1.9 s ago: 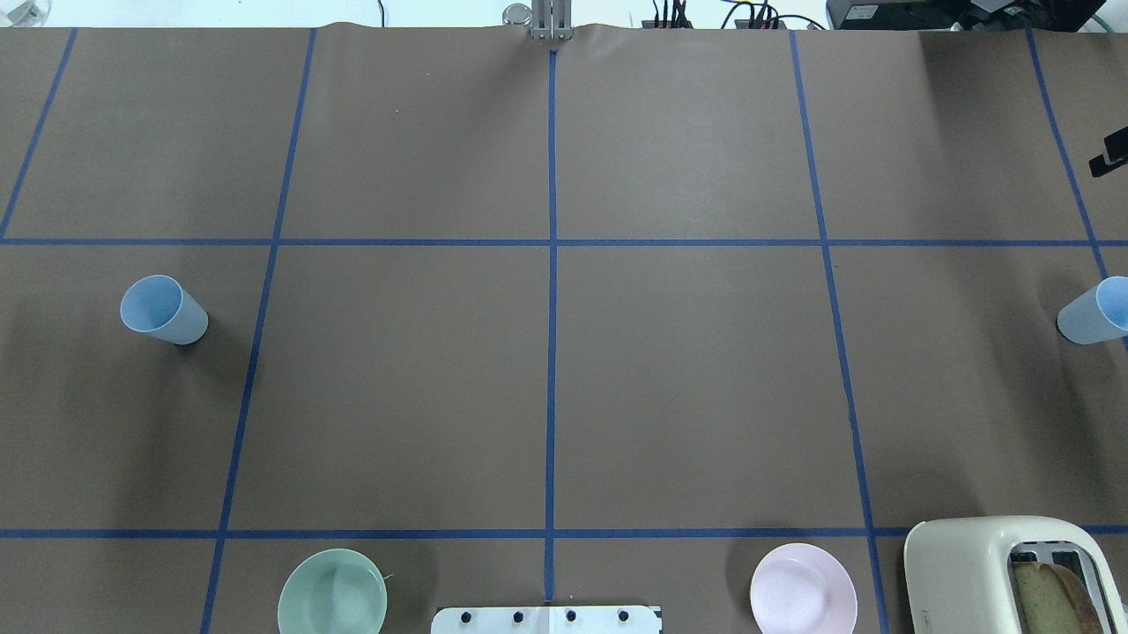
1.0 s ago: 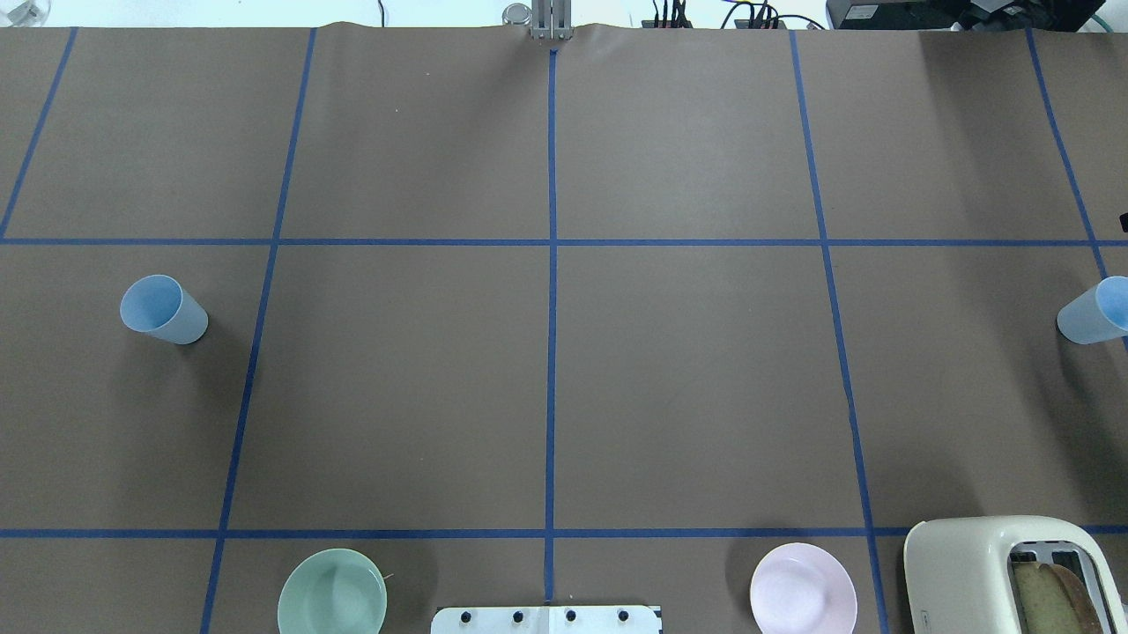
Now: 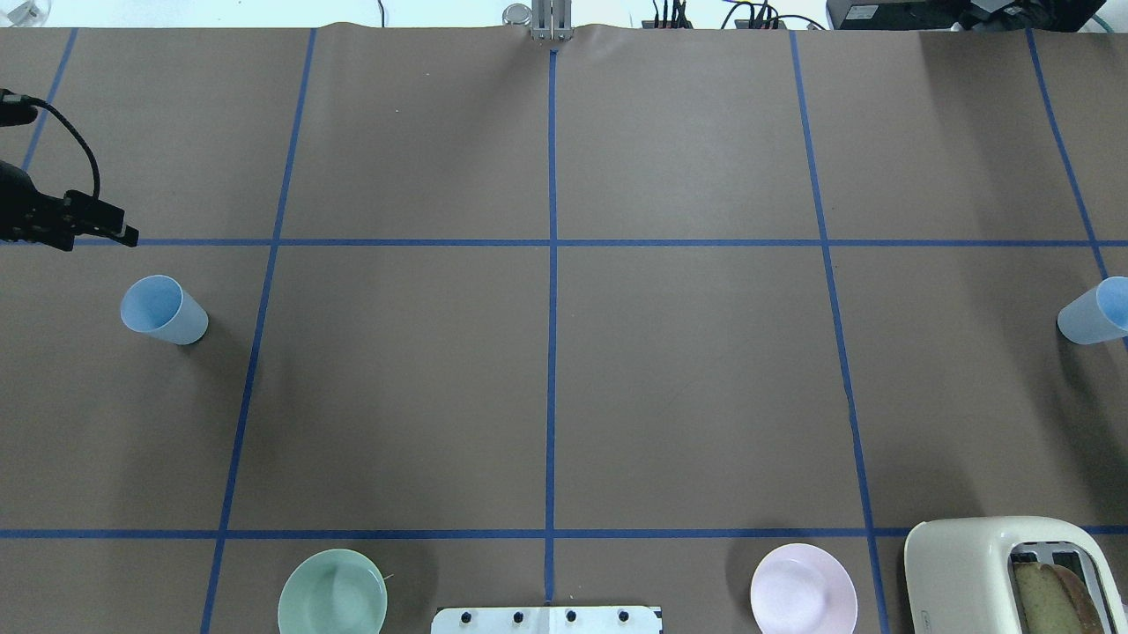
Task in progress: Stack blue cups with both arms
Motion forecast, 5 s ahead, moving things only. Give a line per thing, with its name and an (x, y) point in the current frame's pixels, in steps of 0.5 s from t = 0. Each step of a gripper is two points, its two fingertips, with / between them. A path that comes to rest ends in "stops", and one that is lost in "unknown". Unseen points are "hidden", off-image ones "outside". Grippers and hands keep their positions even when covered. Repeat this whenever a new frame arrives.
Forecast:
light blue cup: (164, 310) (164, 310) (164, 310) (164, 310) (186, 296) (209, 283) (314, 244) (408, 247) (453, 251) (472, 265) (491, 278)
robot's left gripper: (74, 243)/(134, 240) (90, 271)/(150, 271) (97, 291)/(157, 293) (107, 303)/(161, 306) (138, 308)/(151, 309) (173, 288)/(175, 288) (283, 245)/(285, 245) (383, 250)/(385, 250) (425, 254)/(427, 254) (463, 278)/(465, 278) (475, 287)/(477, 287)
robot's right gripper: outside outside (1124, 223)/outside (1121, 219)/outside (1119, 216)/outside (1120, 221)/outside (1126, 237)/outside outside outside outside outside

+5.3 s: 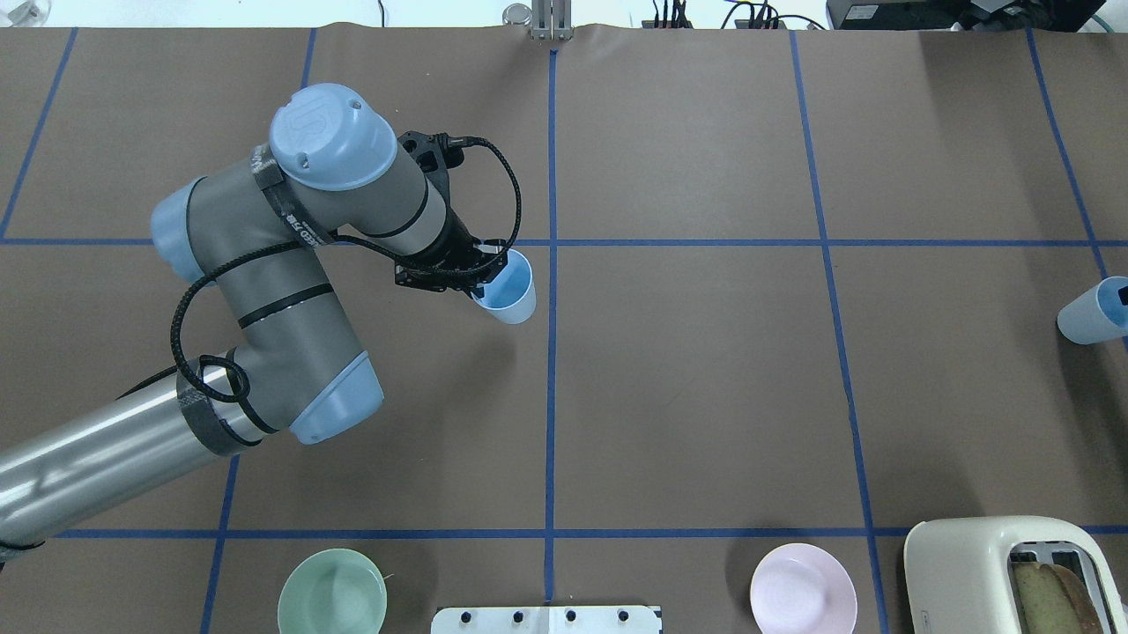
light blue cup: (504, 287) (517, 299) (530, 312) (541, 322) stops
light blue cup: (1098, 310) (1098, 310) (1098, 310) (1098, 310) (1098, 310) (1093, 304) (1078, 282) (1058, 231) (1010, 142) (878, 119) (714, 150)
robot's left gripper: (477, 291)/(479, 290) (492, 313)/(494, 313) (508, 320)/(510, 320) (515, 324)/(517, 323) (499, 325)/(547, 320) (471, 316)/(538, 308) (400, 267)/(467, 258) (226, 204)/(289, 207) (69, 188)/(126, 203) outside/(18, 198) outside
robot's right gripper: (1124, 298)/outside (1120, 298)/outside (1119, 298)/outside (1117, 295)/outside (1116, 293)/outside (1109, 286)/outside (1109, 278)/(1112, 278) (1091, 223)/(1093, 224) (1038, 116)/(1040, 117) (870, 99)/(873, 100) (701, 161)/(704, 162)

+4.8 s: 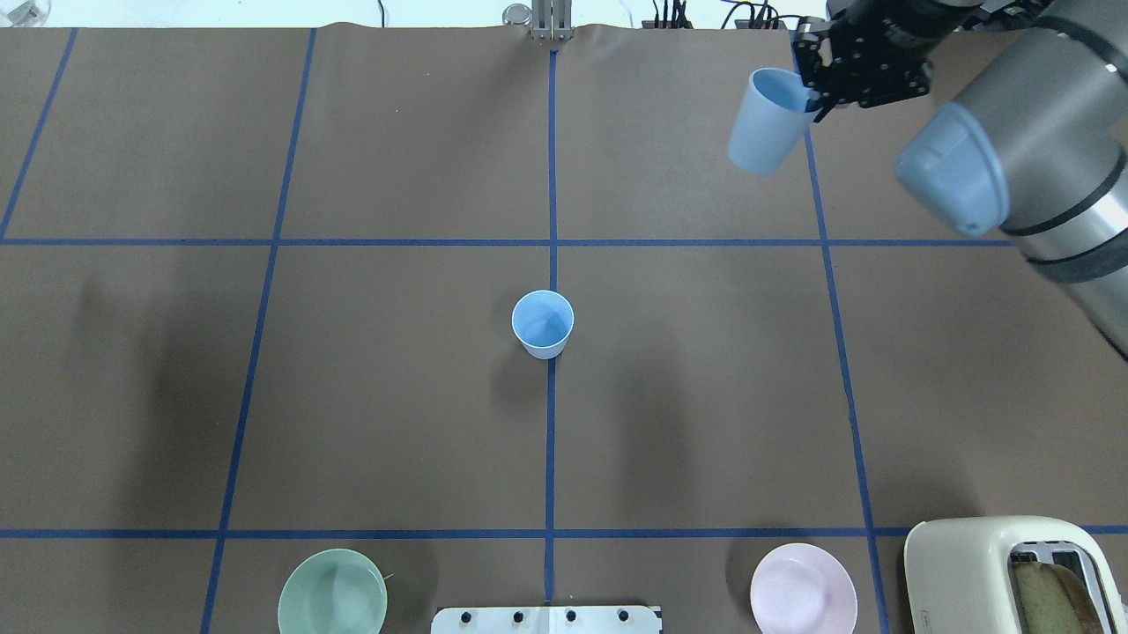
light blue cup: (770, 122) (641, 189) (556, 240) (533, 265) (532, 273) (541, 278) (543, 283) (541, 290) (541, 297) (541, 305) (539, 316)
robot's right gripper: (762, 132)/(764, 133) (652, 191)/(655, 192) (589, 228)/(592, 228) (561, 254)/(563, 254) (562, 263)/(564, 263) (574, 267)/(577, 268) (574, 270)/(576, 270) (572, 277)/(575, 277) (572, 294)/(575, 294) (567, 292)/(573, 293) (554, 270)/(608, 275)

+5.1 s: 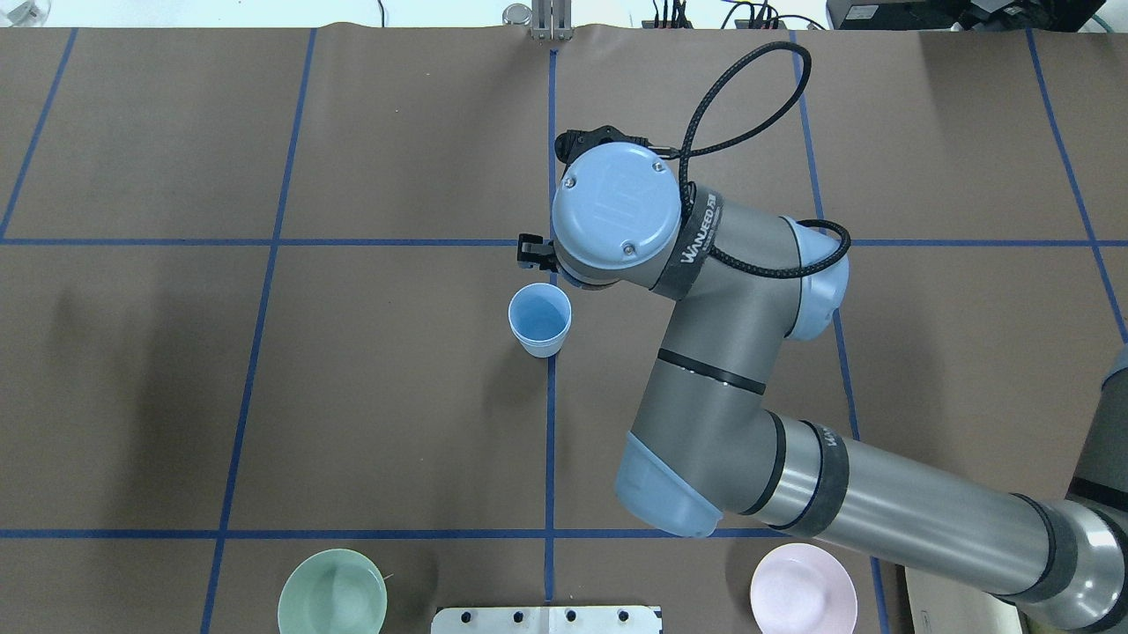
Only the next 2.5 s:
robot's right gripper: (554, 260)/(616, 266) (657, 146)/(733, 151) (914, 99)/(987, 96) (1109, 156)/outside outside outside

